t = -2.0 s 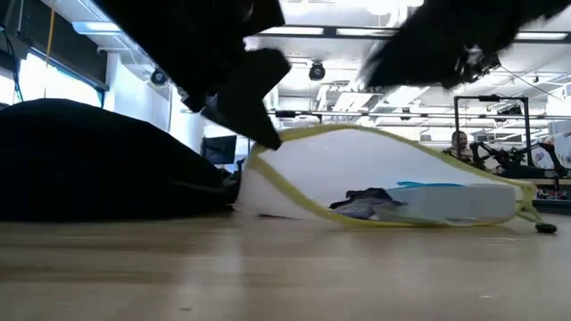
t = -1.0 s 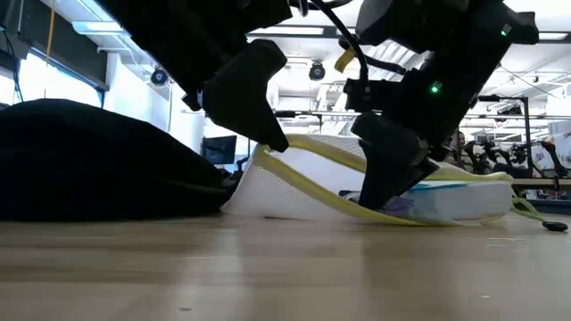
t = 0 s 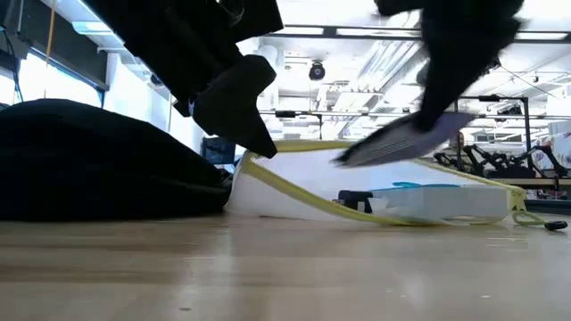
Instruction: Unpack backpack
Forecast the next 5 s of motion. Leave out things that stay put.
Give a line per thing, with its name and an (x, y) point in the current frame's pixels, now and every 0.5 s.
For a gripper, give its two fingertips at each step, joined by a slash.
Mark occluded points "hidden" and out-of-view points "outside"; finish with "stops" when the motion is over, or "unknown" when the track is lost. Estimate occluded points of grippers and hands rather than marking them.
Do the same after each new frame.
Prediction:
gray and black sock: (406, 140) (418, 107) (429, 74) (473, 160) hidden hidden hidden hidden hidden hidden hidden
blue and white pill organizer: (439, 203) (404, 202) (370, 200) (368, 200) (369, 200) (372, 200) (372, 200) (373, 201) (374, 201) (374, 201) (379, 201)
black USB charger: (355, 202) (340, 201) (324, 200) (322, 200) (323, 200) (325, 200) stops
robot's right gripper: (420, 130)/(420, 130) (478, 137)/(478, 137) (488, 75)/(488, 75) (481, 155)/(481, 155) (488, 190)/(488, 190) (464, 176)/(468, 173) (423, 183)/(433, 178) (458, 211)/(469, 206) (468, 203)/(480, 194) (447, 154)/(452, 155) (384, 125)/(378, 135)

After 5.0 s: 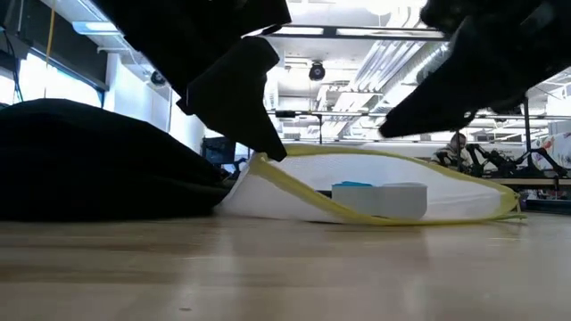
white mesh pouch with yellow trim: (362, 186) (362, 182) (380, 183) (397, 184) (415, 185) (411, 189) (407, 192) (413, 192) (425, 190) (431, 191) (426, 197)
blue and white pill organizer: (379, 201) (379, 201) (400, 203) (420, 205) (441, 208) (463, 210) (486, 212) (493, 214) (489, 216) (492, 215) (508, 212)
black USB charger: (329, 200) (329, 200) (345, 201) (361, 203) (377, 204) (377, 203) (376, 203) (377, 202) (378, 202) (380, 203) (384, 203)
small white printed box: hidden hidden hidden hidden (321, 209) (315, 209) (308, 209) (307, 210) (310, 211) (314, 211) (319, 209)
robot's left gripper: (283, 155)/(283, 155) (283, 154)/(283, 154) (282, 154)/(282, 154) (280, 156)/(280, 156) (277, 159)/(277, 159) (275, 160)/(275, 160) (260, 168)/(260, 168) (290, 164)/(290, 164) (311, 179)/(311, 179) (308, 184)/(308, 184) (305, 184)/(305, 184)
robot's right gripper: (384, 125)/(378, 135) (359, 163)/(358, 153) (370, 187)/(369, 169) (392, 206)/(382, 192) (484, 205)/(438, 185) outside/(488, 197) outside (560, 173)/(550, 179) (554, 200)/(551, 198) outside/(503, 202) outside

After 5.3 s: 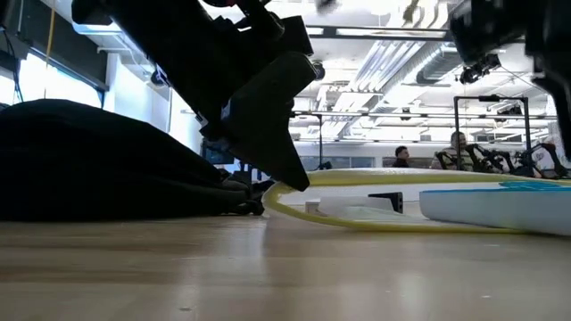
white mesh pouch with yellow trim: (424, 201) (419, 202) (415, 202) (410, 203) (410, 203) (410, 203) (410, 204) (408, 206) stops
blue and white pill organizer: (517, 210) (498, 212) (479, 214) (459, 217) (442, 218) (455, 219) (462, 181) (456, 81) (429, 73) (393, 147) (378, 177)
flat white packet: (361, 210) hidden hidden hidden hidden hidden (348, 208) stops
robot's left gripper: (303, 186)/(303, 186) (294, 189)/(294, 189) (293, 182)/(293, 182) (275, 118)/(277, 118) (346, 190)/(346, 190) (343, 248)/(343, 248) (361, 239)/(361, 239) (317, 209)/(317, 209) (288, 164)/(288, 164) (287, 165)/(287, 165) (295, 160)/(295, 160)
robot's right gripper: outside outside outside/(548, 199) (554, 151)/(529, 168) (506, 205)/(500, 217) (432, 197)/(449, 239) (369, 177)/(386, 207) (444, 119)/(450, 149) (378, 84)/(386, 97) (368, 160)/(377, 167) (357, 182)/(368, 191)

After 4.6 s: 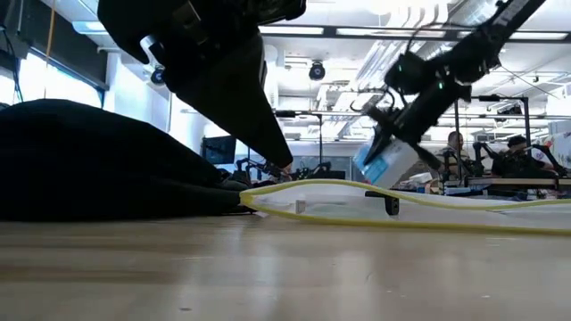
white mesh pouch with yellow trim: (406, 208) (406, 208) (406, 208) (406, 208) (406, 206) (406, 199) (406, 185) (401, 179) (393, 180) (387, 180) (395, 180)
blue and white pill organizer: (386, 162) (378, 178) (375, 180) hidden hidden hidden hidden hidden hidden hidden hidden
flat white packet: (348, 208) (348, 208) (348, 208) (348, 208) (348, 208) (347, 208) (357, 210) (365, 211) (368, 211) (371, 210) (380, 189)
black USB charger: (382, 202) (382, 202) (382, 202) (382, 202) (382, 202) (382, 202) (382, 202) (376, 202) (368, 202) stops
small white printed box: (313, 208) (313, 208) (313, 208) (313, 208) (313, 208) (315, 208) (329, 207) hidden hidden hidden hidden
robot's left gripper: (287, 165)/(287, 165) (295, 160)/(295, 160) (294, 160)/(294, 160) (301, 150)/(301, 150) (319, 174)/(316, 191) (310, 170)/(313, 185) (315, 152)/(315, 152) (323, 130)/(323, 130) (322, 131)/(322, 131) (321, 132)/(321, 132) (316, 135)/(316, 135)
robot's right gripper: (365, 167)/(374, 174) (355, 178)/(366, 187) (359, 163)/(373, 171) (369, 109)/(382, 117) (391, 48)/(399, 69) (378, 78)/(388, 94) (387, 96)/(374, 115) (357, 189)/(365, 192) (350, 216)/(359, 211) (354, 235)/(362, 227) (368, 212)/(368, 211)

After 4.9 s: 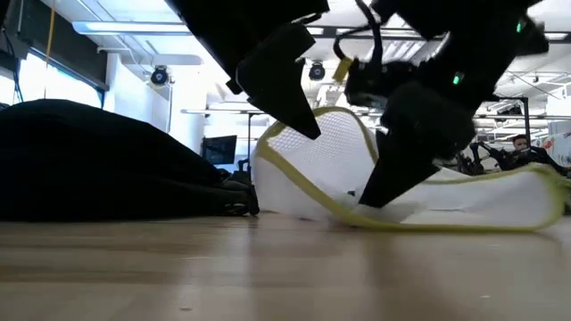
white mesh pouch with yellow trim: (394, 180) (400, 178) (401, 177) (401, 177) (401, 177) (401, 177) (401, 178) (388, 179) (372, 180) (361, 180) (356, 180)
flat white packet: (375, 203) (401, 132) (413, 87) hidden hidden hidden hidden hidden hidden hidden hidden
robot's right gripper: (361, 218)/(362, 217) (390, 128)/(390, 128) (401, 58)/(401, 58) (335, 129)/(335, 129) (302, 169)/(302, 169) (311, 117)/(318, 122) (364, 68)/(365, 88) (330, 185)/(350, 195) (335, 188)/(359, 192) (318, 199)/(340, 199) (310, 225)/(332, 223)

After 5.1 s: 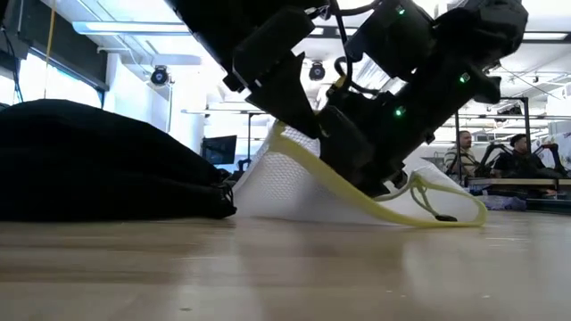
white mesh pouch with yellow trim: (355, 180) (380, 179) (383, 180) (380, 179) (378, 179) (378, 179) (375, 180) (372, 180) (376, 180) stops
robot's right gripper: (316, 230)/(338, 229) (370, 188)/(385, 190) (316, 181)/(336, 189) (340, 208)/(355, 202) (348, 213)/(364, 208) (341, 194)/(350, 189) (358, 211)/(372, 204) (353, 230)/(370, 220) (356, 222)/(358, 207) (348, 207)/(356, 193) (355, 220)/(352, 211)

